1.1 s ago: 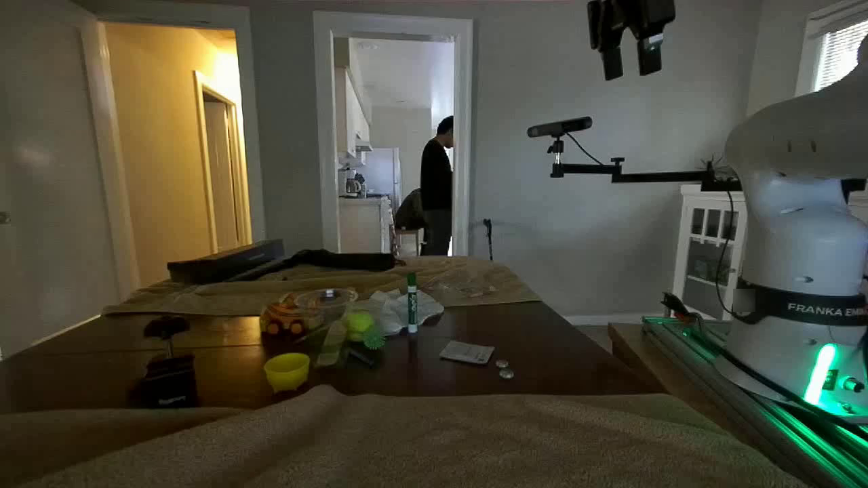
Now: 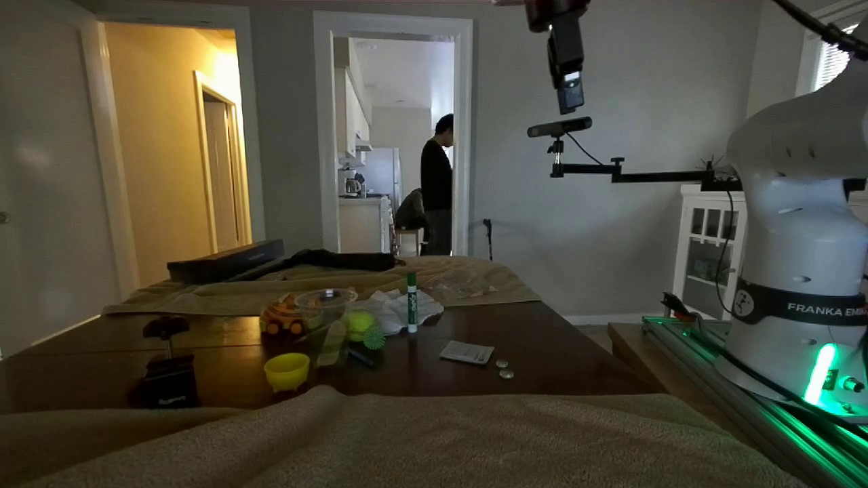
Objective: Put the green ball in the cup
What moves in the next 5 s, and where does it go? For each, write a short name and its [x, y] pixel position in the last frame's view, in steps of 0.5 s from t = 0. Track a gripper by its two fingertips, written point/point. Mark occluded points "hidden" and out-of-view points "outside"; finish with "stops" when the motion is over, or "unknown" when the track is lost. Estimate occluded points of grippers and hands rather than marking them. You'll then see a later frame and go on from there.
gripper: [567, 112]/[573, 108] [505, 154]/[486, 152] [456, 186]/[421, 184] [421, 204]/[375, 202] [403, 219]/[355, 215] [403, 241]/[356, 239] [385, 268]/[338, 265] [377, 291]/[330, 291] [376, 306]/[329, 306] [379, 319]/[332, 320] [377, 329]/[343, 330]

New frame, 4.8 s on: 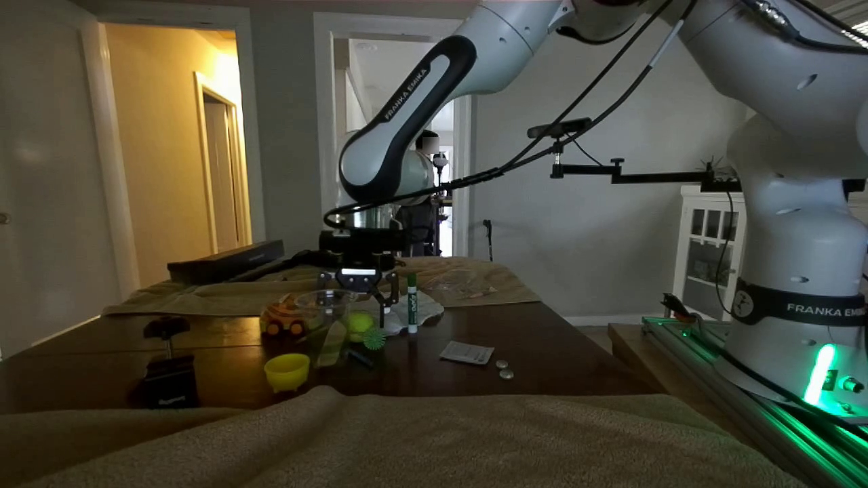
green tennis ball: [359, 325] [354, 323] [345, 294] [327, 264] [314, 260] [312, 271] [317, 291] [323, 312] [325, 321] stops
gripper: [381, 324]/[337, 326] [373, 329]/[340, 331] [360, 303]/[326, 302] [348, 268]/[313, 264] [326, 266]/[286, 261] [334, 278]/[293, 275] [345, 286]/[304, 285] [355, 282]/[300, 281] [357, 270]/[301, 271] [394, 240]/[346, 246] [431, 217]/[409, 227]

